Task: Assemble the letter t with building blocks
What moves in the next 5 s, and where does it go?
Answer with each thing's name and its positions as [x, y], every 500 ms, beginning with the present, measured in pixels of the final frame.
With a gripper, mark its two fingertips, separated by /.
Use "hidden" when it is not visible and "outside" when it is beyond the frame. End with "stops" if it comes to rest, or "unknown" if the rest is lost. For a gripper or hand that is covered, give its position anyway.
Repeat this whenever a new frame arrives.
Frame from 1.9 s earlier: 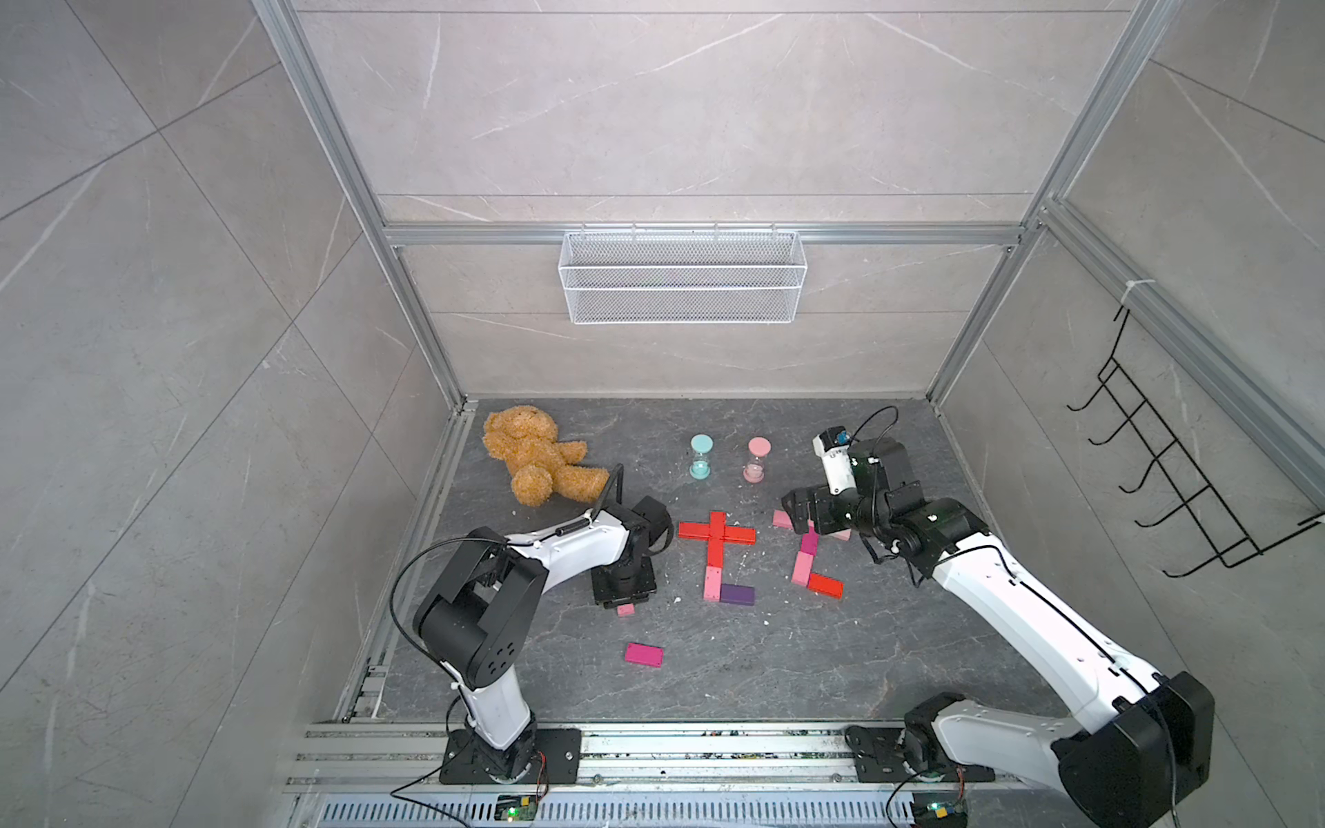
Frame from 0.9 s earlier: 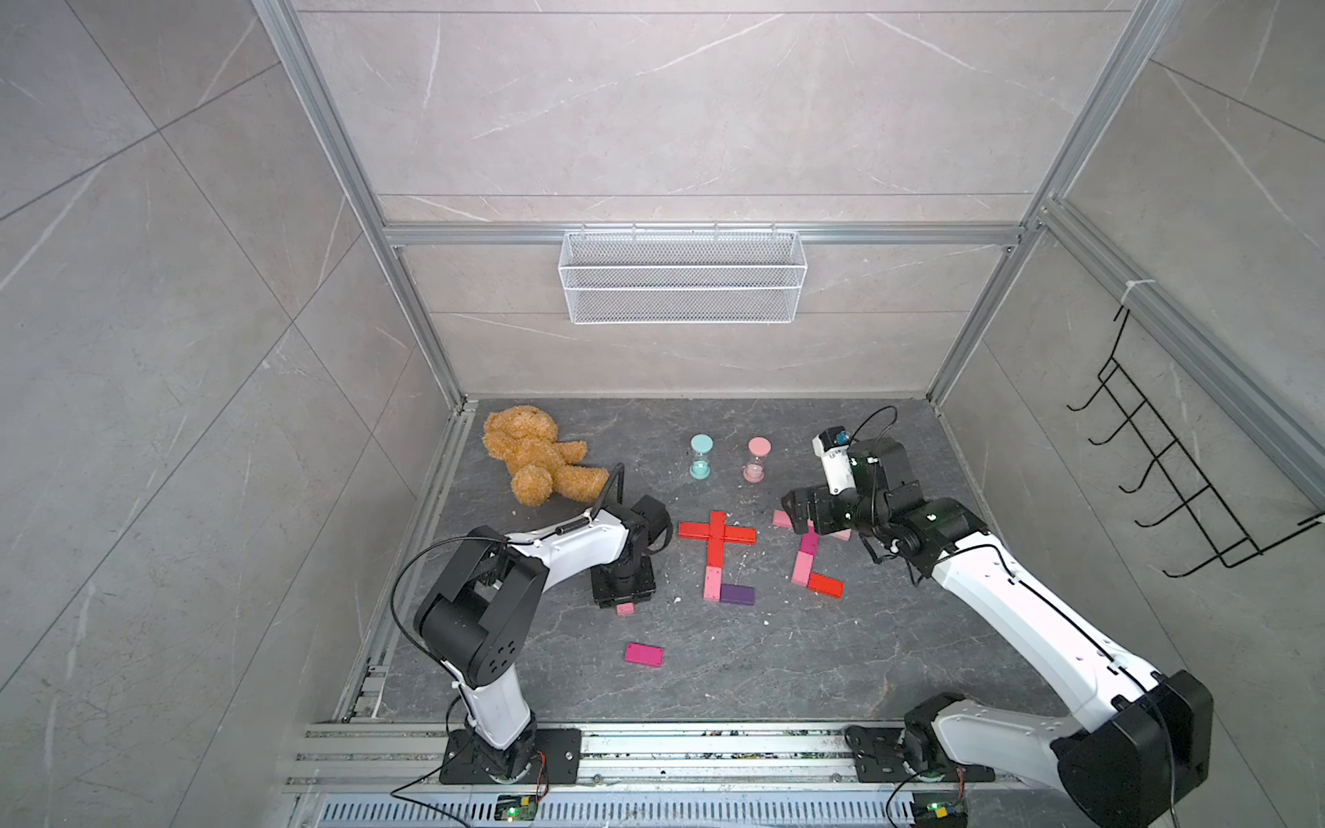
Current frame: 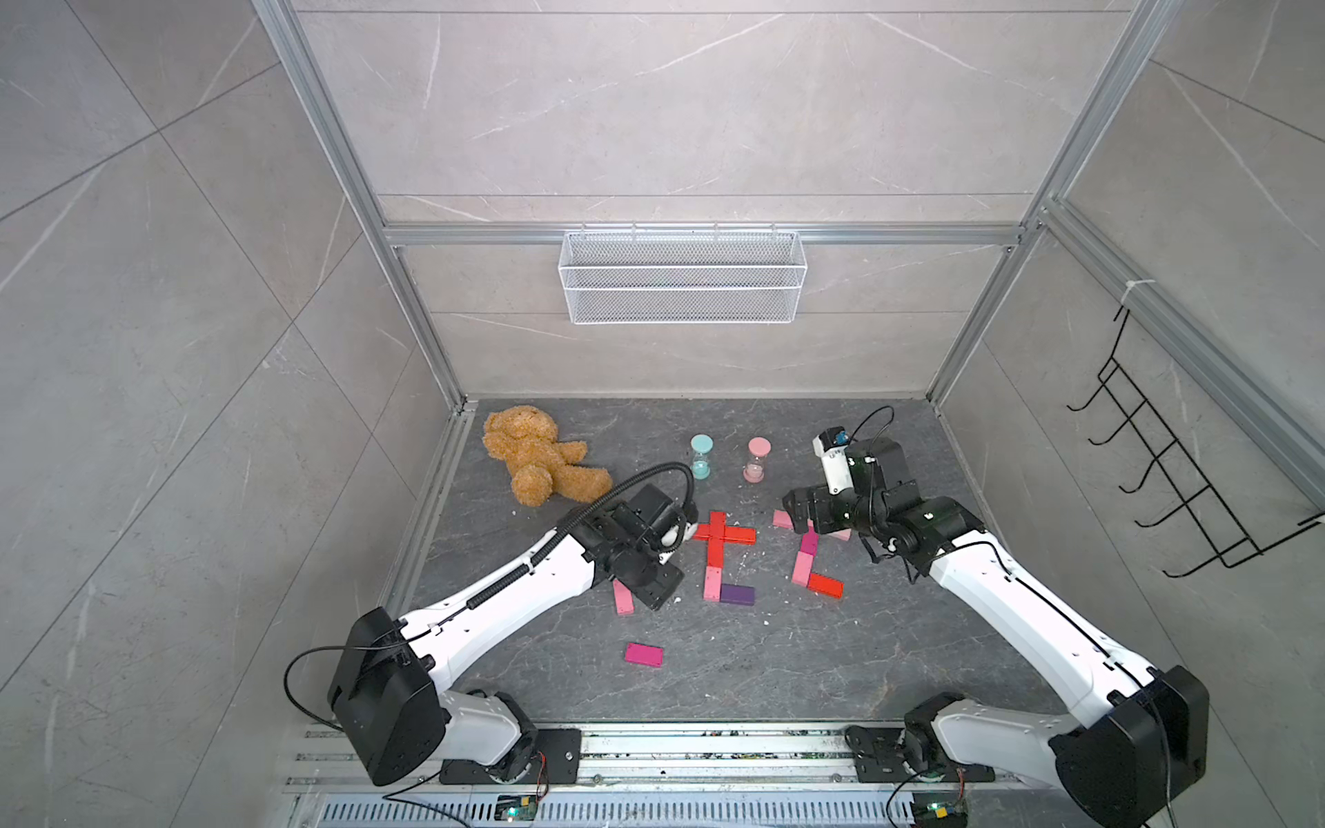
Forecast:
robot's left gripper: [647, 570]/[671, 592] [652, 621]/[661, 649] [637, 646]/[641, 673] [643, 646]/[646, 667] [656, 633]/[658, 649] [662, 589]/[665, 603] [656, 588]/[659, 601] stops

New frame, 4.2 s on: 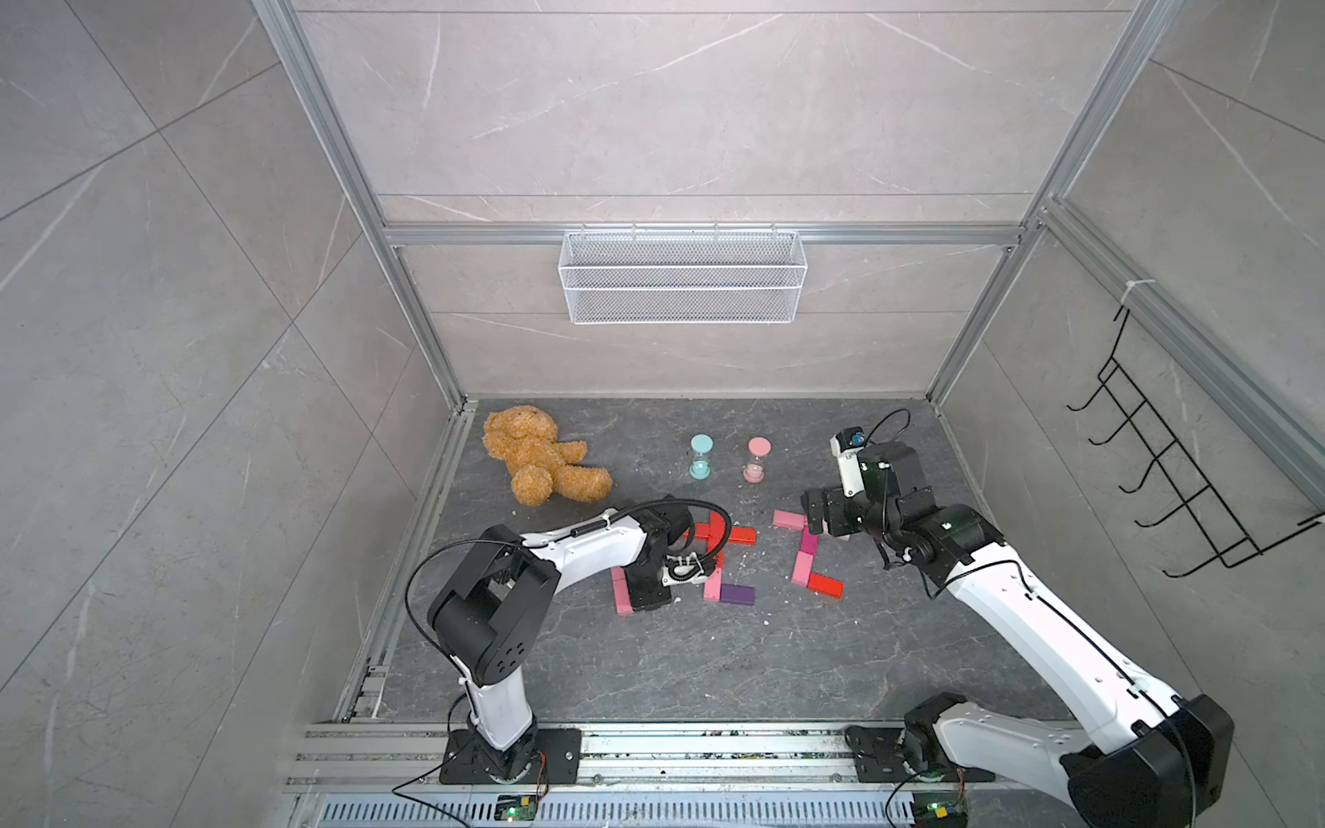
robot's left gripper: [651, 594]/[654, 607] [650, 594]/[653, 608] [649, 596]/[652, 609] [646, 594]/[651, 613] [650, 583]/[656, 607] [659, 561]/[666, 585] [658, 575]/[665, 596] [651, 582]/[658, 604] stops

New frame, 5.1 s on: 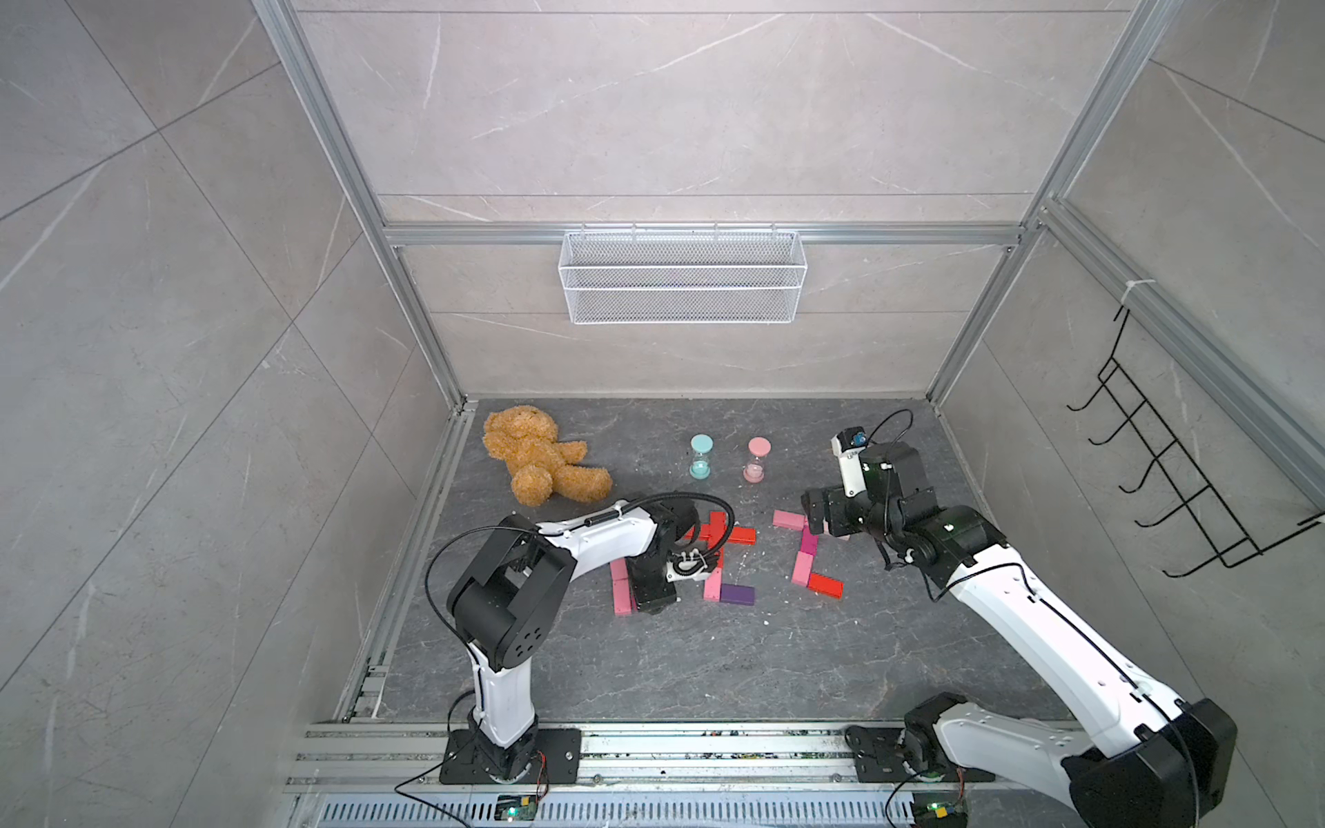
robot's left gripper: [650, 588]/[656, 612] [650, 555]/[664, 585] [596, 566]/[630, 569] [594, 600]/[624, 586] [607, 599]/[634, 585] [612, 603]/[639, 591] [616, 609]/[642, 598] [617, 609]/[643, 598] [618, 608]/[645, 597] [602, 605]/[635, 594] [518, 576]/[569, 560]

